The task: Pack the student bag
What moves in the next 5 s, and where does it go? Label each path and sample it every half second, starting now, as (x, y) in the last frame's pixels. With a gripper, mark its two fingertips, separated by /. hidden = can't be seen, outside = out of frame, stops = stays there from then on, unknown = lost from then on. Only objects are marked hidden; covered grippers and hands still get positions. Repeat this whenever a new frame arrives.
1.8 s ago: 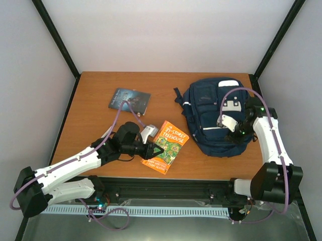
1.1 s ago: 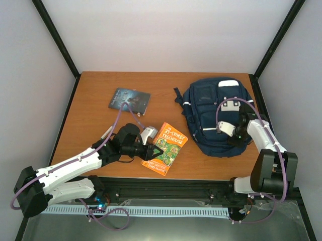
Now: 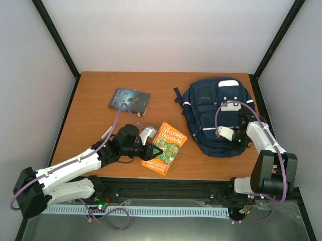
orange paperback book: (164, 148) (165, 149) (179, 147) (203, 141) (211, 142) (208, 139) (209, 134) (209, 133) (212, 125) (209, 122) (206, 123)
left gripper: (163, 151)/(162, 153) (163, 151)/(162, 153) (177, 149)/(176, 150) (200, 143)/(199, 144) (209, 142)/(208, 144) (206, 137)/(205, 139) (209, 131)/(208, 133) (208, 130)/(207, 132) (210, 122)/(209, 125) (208, 119)/(207, 122) (204, 122)/(203, 124)
right gripper: (226, 146)/(229, 148) (227, 135)/(229, 137) (223, 124)/(225, 126) (218, 117)/(220, 120) (219, 114)/(221, 117) (219, 120)/(222, 123) (213, 130)/(216, 133) (209, 129)/(211, 132) (209, 120)/(212, 123) stops

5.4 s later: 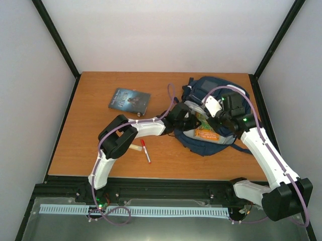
orange paperback book: (207, 124) (207, 122) (204, 126) (205, 128) (206, 123) (207, 117) hidden hidden hidden hidden hidden
left gripper: (202, 122)/(201, 125) (205, 121)/(203, 126) (199, 128)/(197, 136) (197, 135)/(196, 144) (199, 132)/(197, 142) (201, 128)/(200, 139) (200, 129)/(198, 139) (189, 134)/(186, 144) (172, 137)/(170, 147) (155, 117)/(156, 126) (137, 90)/(140, 98)
right gripper: (207, 120)/(210, 124) (208, 121)/(210, 124) (207, 122)/(210, 125) (206, 124)/(209, 127) (207, 126)/(209, 129) (207, 127)/(210, 130) (208, 128)/(210, 131) (209, 132)/(212, 135) (214, 137)/(216, 140) (213, 136)/(217, 141) (205, 134)/(212, 143)

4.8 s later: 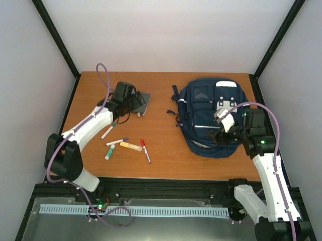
dark blue book: (130, 101) (130, 101) (130, 101) (131, 101) (146, 112) (151, 125) (152, 127) stops
red-capped marker: (146, 152) (146, 152) (146, 152) (146, 152) (146, 152) (148, 157) stops
left gripper: (142, 95)/(145, 103) (128, 81)/(132, 89) (124, 76)/(128, 84) (127, 80)/(129, 87) (152, 87)/(153, 94) (161, 97)/(162, 106) (161, 90)/(161, 100) (149, 103)/(151, 113) (140, 113)/(141, 125) (138, 110)/(140, 120) (141, 115)/(142, 125)
right gripper: (207, 133)/(213, 142) (202, 136)/(209, 145) (202, 136)/(209, 145) (201, 138)/(208, 146) (201, 138)/(208, 146) (201, 138)/(208, 146) (201, 138)/(208, 146) (205, 112)/(214, 122) (196, 95)/(204, 107) (174, 96)/(182, 104) (164, 119)/(169, 123)

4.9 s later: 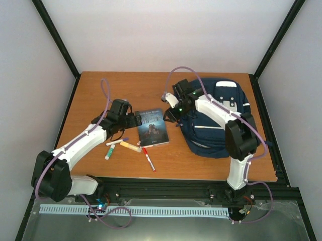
dark blue book: (152, 128) (152, 128) (151, 128) (151, 128) (151, 127) (153, 125) (153, 126) (154, 126) (154, 126) (155, 126) (165, 123)
left gripper: (140, 114)/(142, 125) (142, 118)/(144, 126) (144, 119)/(145, 126) (146, 120)/(145, 125) (148, 119)/(146, 124) (148, 117)/(145, 121) (148, 119)/(145, 123) (148, 122)/(146, 125) (147, 123)/(146, 125) (148, 123)/(147, 125) (157, 121)/(155, 123)
right gripper: (164, 118)/(170, 122) (166, 123)/(169, 127) (166, 125)/(169, 129) (163, 123)/(167, 126) (163, 124)/(167, 126) (164, 124)/(168, 127) (164, 124)/(168, 127) (164, 124)/(168, 127) (164, 124)/(168, 127) (166, 124)/(170, 126) (185, 105)/(192, 112)

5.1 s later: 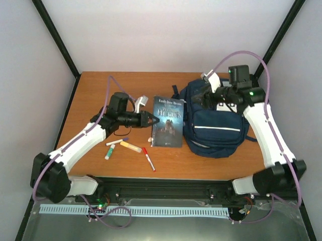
dark blue book: (168, 122) (161, 147) (160, 153) (162, 154) (164, 147) (165, 140) (159, 134) (157, 128) (157, 128) (156, 129) (166, 134)
left gripper: (159, 120)/(158, 122) (152, 144)/(150, 146) (151, 149)/(149, 151) (152, 151)/(147, 143) (151, 152)/(147, 147) (150, 153)/(147, 151) (148, 149)/(147, 150) (149, 144)/(147, 146) (149, 144)/(147, 146) (148, 145)/(147, 147) (158, 148)/(156, 150)
right gripper: (192, 98)/(200, 107) (184, 118)/(184, 132) (174, 129)/(173, 144) (172, 142)/(174, 144) (174, 135)/(176, 136) (177, 127)/(179, 128) (198, 132)/(204, 136) (215, 143)/(220, 147) (219, 143)/(222, 146) (219, 140)/(222, 142) (220, 119)/(223, 122)

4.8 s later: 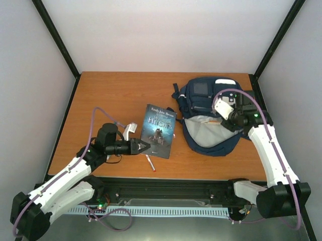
dark blue book: (158, 131) (182, 140) (200, 144) (211, 136) (210, 132) (213, 123) (216, 119) (214, 122) (211, 126) (208, 129) (208, 129)
left gripper: (150, 146)/(149, 148) (173, 152)/(171, 154) (191, 153)/(190, 155) (203, 144)/(201, 146) (205, 138)/(204, 140) (207, 127)/(206, 129) (211, 121)/(210, 124) (210, 122)/(208, 125) (205, 125)/(203, 128) (199, 129)/(197, 134) (195, 132)/(194, 141)
right gripper: (221, 124)/(223, 126) (220, 111)/(222, 114) (220, 105)/(222, 108) (220, 110)/(223, 113) (220, 113)/(222, 116) (221, 114)/(223, 117) (221, 115)/(223, 118) (220, 118)/(223, 121) (219, 123)/(222, 126) (218, 130)/(221, 133) (218, 133)/(221, 136)

